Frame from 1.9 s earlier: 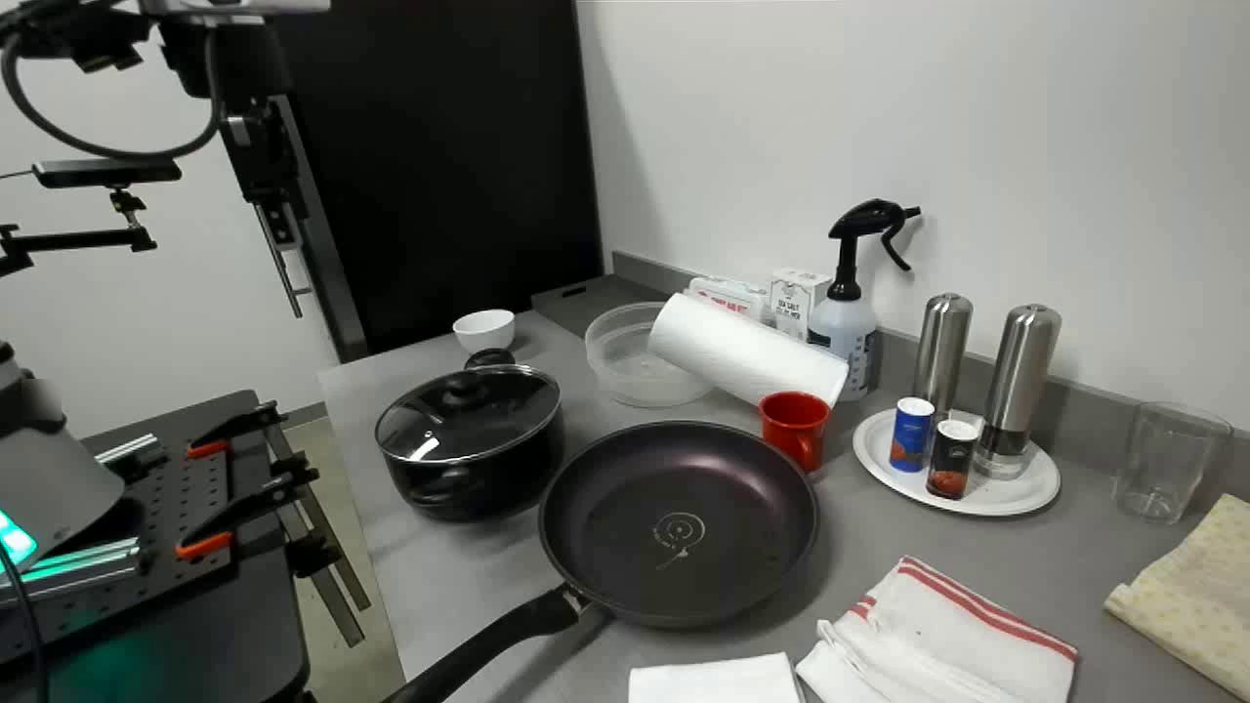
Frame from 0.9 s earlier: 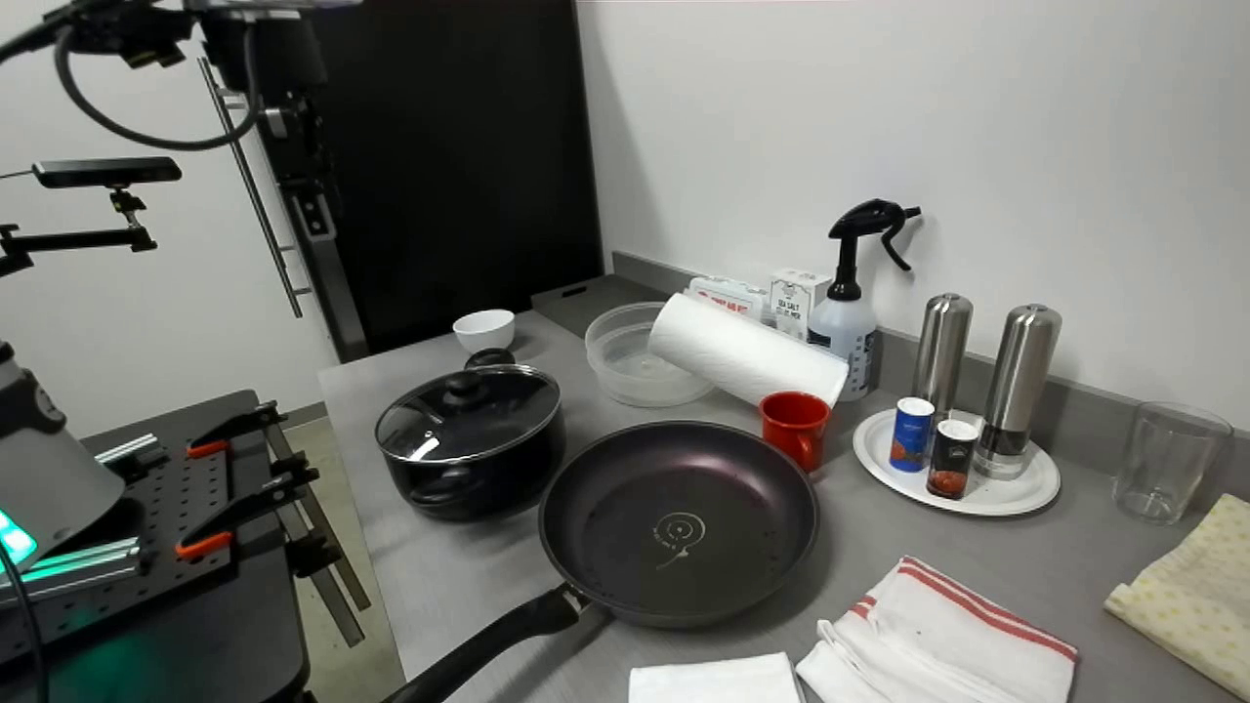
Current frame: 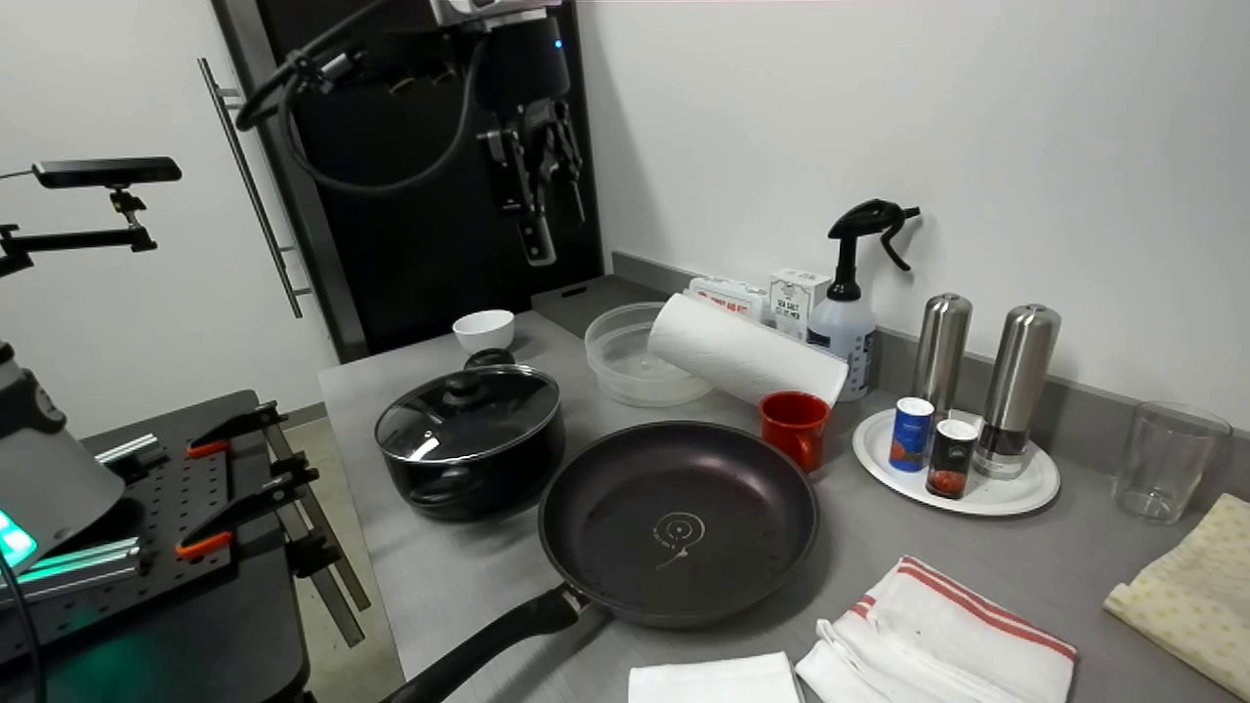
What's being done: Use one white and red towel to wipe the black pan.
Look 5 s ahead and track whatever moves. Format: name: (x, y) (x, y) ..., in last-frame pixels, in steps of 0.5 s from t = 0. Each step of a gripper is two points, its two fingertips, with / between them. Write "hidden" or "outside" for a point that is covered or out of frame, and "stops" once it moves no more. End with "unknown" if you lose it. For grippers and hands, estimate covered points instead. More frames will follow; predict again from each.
gripper: (548, 262)/(575, 227) (637, 349)/(690, 300) (669, 470)/(738, 412) (679, 599)/(752, 517) outside/(733, 632) outside/(741, 634) outside/(737, 655) outside outside outside outside

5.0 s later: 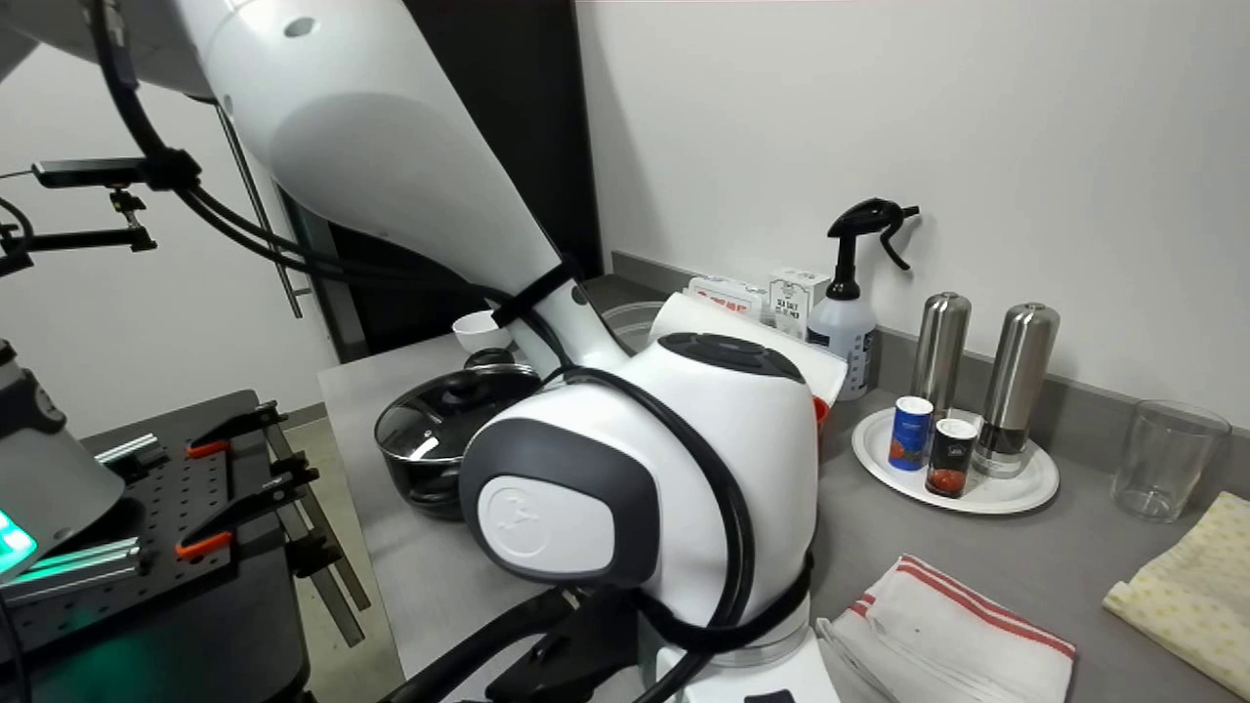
white and red towel: hidden hidden hidden (734, 637) (688, 565) (650, 526) (621, 506) (611, 524) (633, 545) (642, 564) (644, 568)
gripper: outside outside outside (767, 635)/(760, 624) (705, 510)/(697, 506) (644, 435)/(636, 434) (623, 425)/(615, 425) (634, 484)/(626, 482) (649, 513)/(639, 511) (665, 549)/(655, 545) (670, 557)/(660, 554)

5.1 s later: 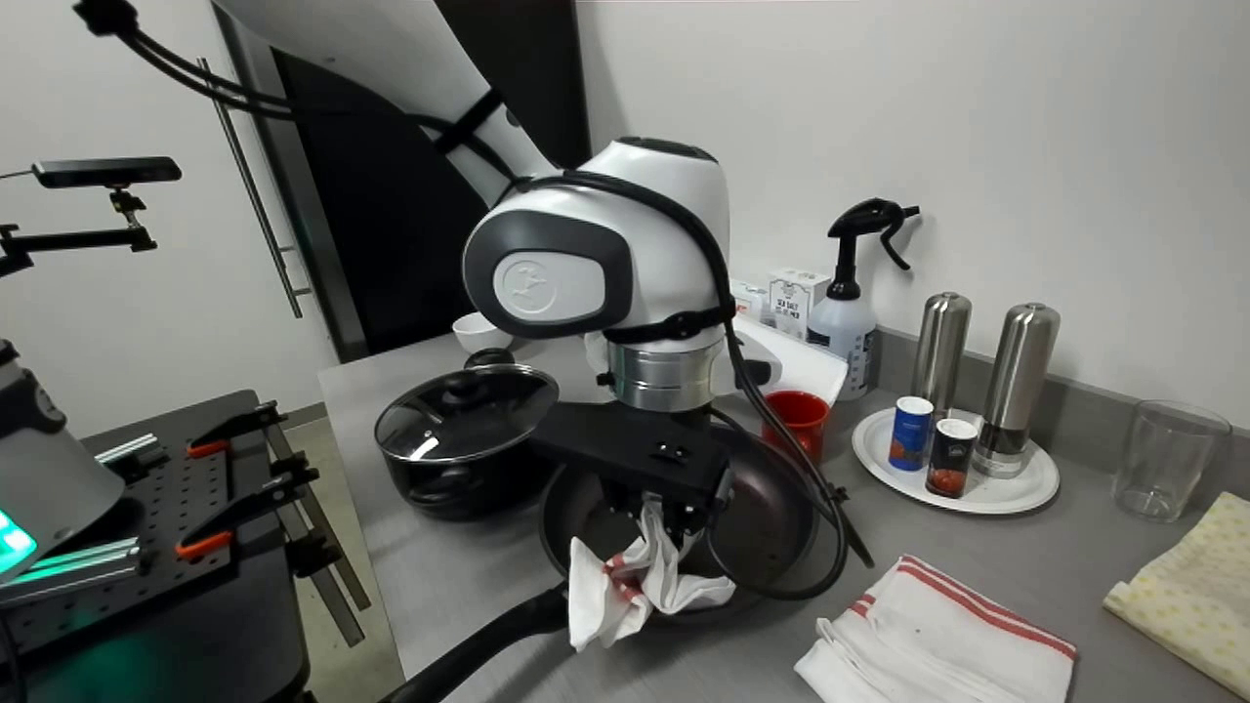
white and red towel: (644, 568) (646, 570) (649, 572) (660, 565) (683, 541) (676, 503) (681, 517) (685, 531) (698, 551) (686, 547) (652, 533)
gripper: (670, 558)/(660, 554) (668, 568)/(658, 564) (682, 587)/(673, 584) (726, 586)/(717, 583) (757, 536)/(748, 534) (738, 491)/(730, 491) (729, 481)/(721, 481) (743, 507)/(735, 506) (771, 572)/(761, 570) (765, 567)/(755, 566) (719, 522)/(710, 523)

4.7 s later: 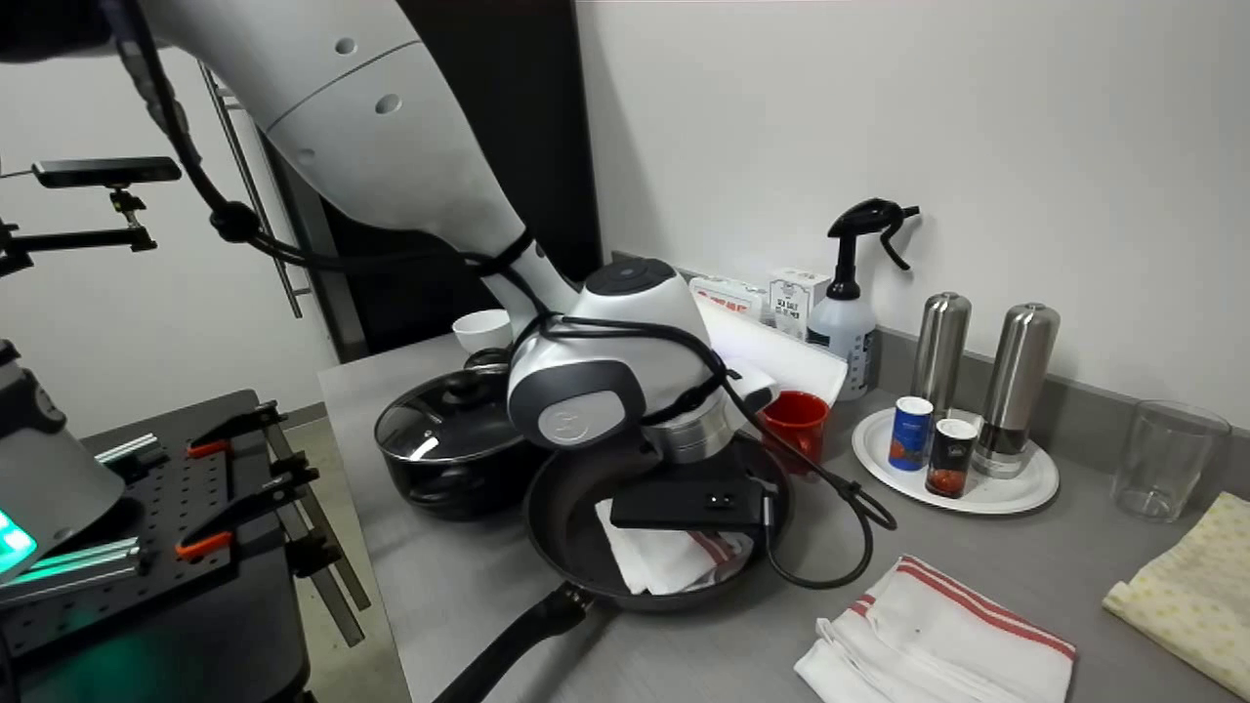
white and red towel: (672, 537) (634, 530) (597, 522) (592, 526) (608, 537) (616, 544) (604, 538) (588, 531) (570, 525) (568, 521) (588, 518)
black frying pan: (641, 529) (631, 526) (621, 523) (617, 521) (616, 521) (615, 523) (615, 523) (615, 523) (614, 523) (619, 522) (626, 519)
gripper: (743, 541)/(734, 541) (704, 516)/(695, 516) (661, 506)/(652, 508) (639, 503)/(632, 505) (668, 534)/(659, 535) (692, 571)/(683, 570) (678, 542)/(670, 542) (649, 516)/(641, 519) (628, 511)/(620, 514) (616, 514)/(608, 516) (646, 511)/(638, 512)

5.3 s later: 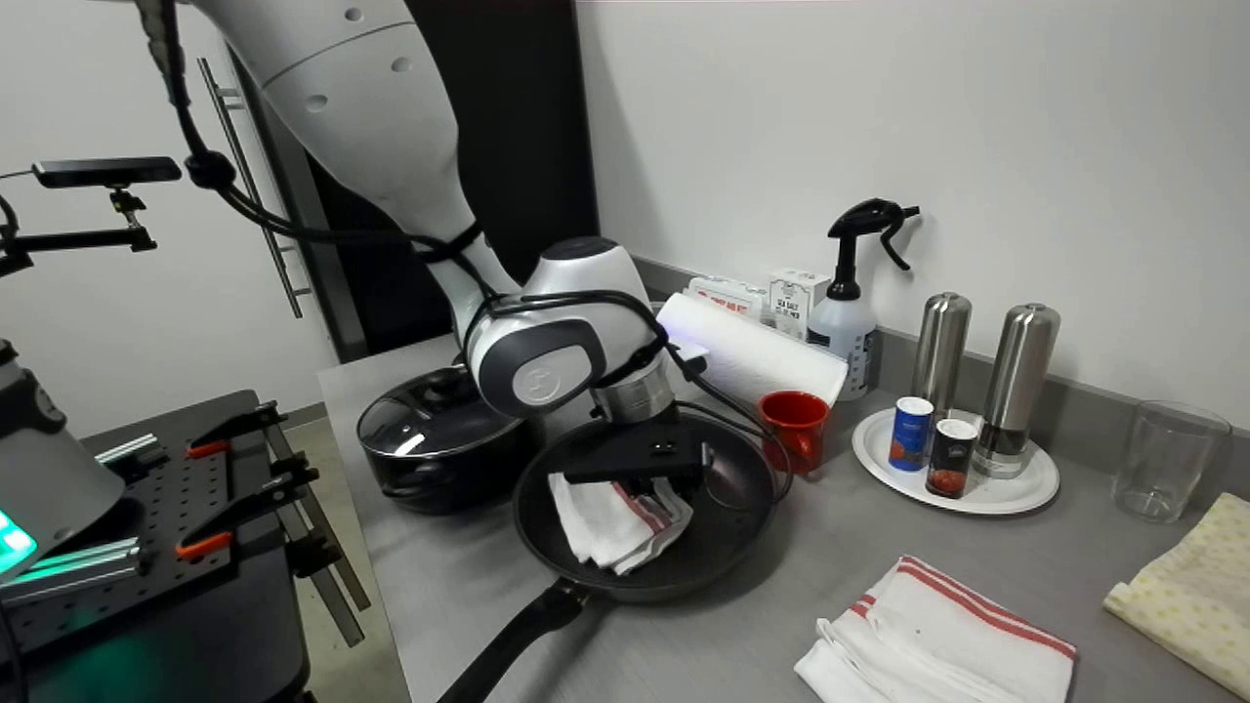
white and red towel: (619, 514) (678, 512) (702, 516) (701, 516) (684, 523) (702, 576) (742, 683) hidden hidden hidden hidden
gripper: (686, 509)/(678, 510) (745, 501)/(736, 500) (773, 505)/(763, 503) (748, 495)/(738, 492) (725, 481)/(714, 476) (769, 531)/(758, 523) (792, 628)/(780, 615) outside outside stops

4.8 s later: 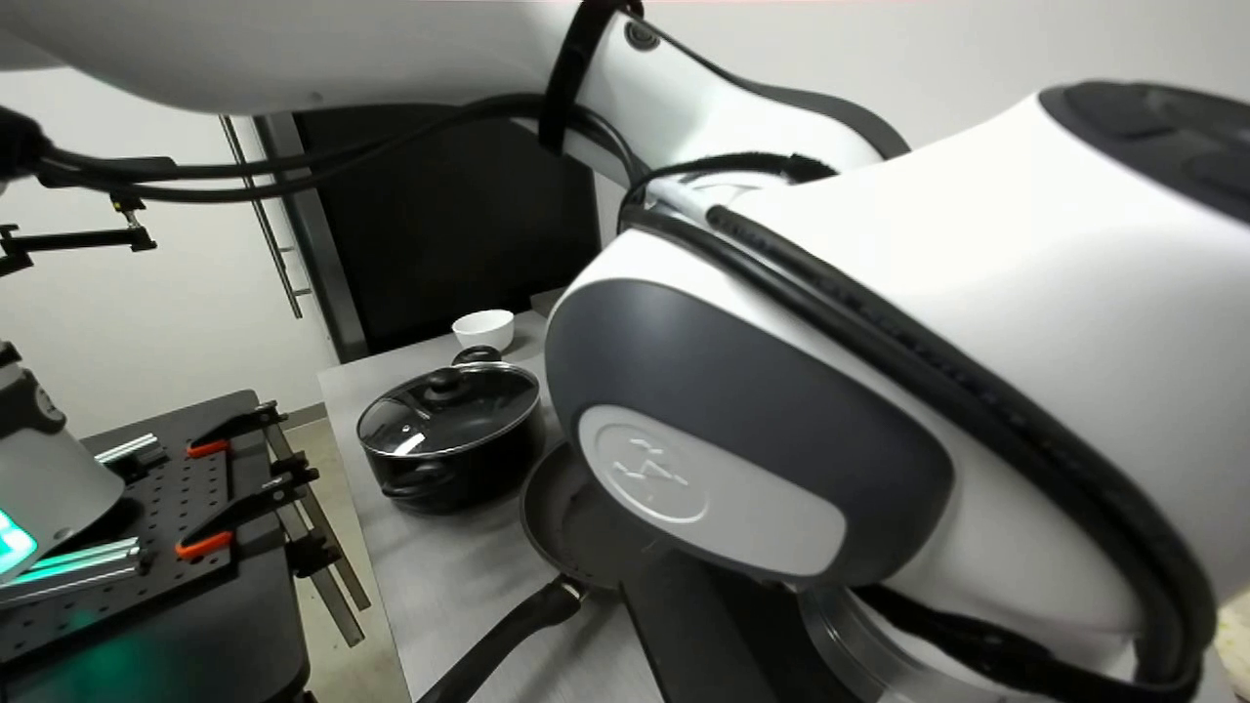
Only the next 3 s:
gripper: outside outside outside/(773, 666) outside/(815, 664) outside/(808, 613) (802, 630)/(721, 559) (707, 539)/(635, 500)

